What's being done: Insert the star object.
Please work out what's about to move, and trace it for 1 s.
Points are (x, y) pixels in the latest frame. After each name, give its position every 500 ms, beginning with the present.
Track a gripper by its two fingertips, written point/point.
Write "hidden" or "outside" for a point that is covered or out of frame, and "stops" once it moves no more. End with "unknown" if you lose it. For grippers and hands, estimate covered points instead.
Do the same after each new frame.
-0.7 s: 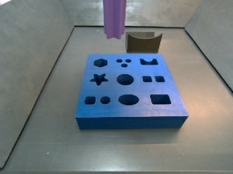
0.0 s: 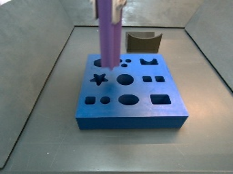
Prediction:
purple star peg: (110, 33) (93, 45) (97, 50)
robot gripper: (96, 19)/(115, 23) (80, 34)/(96, 40) (85, 40)/(101, 47)

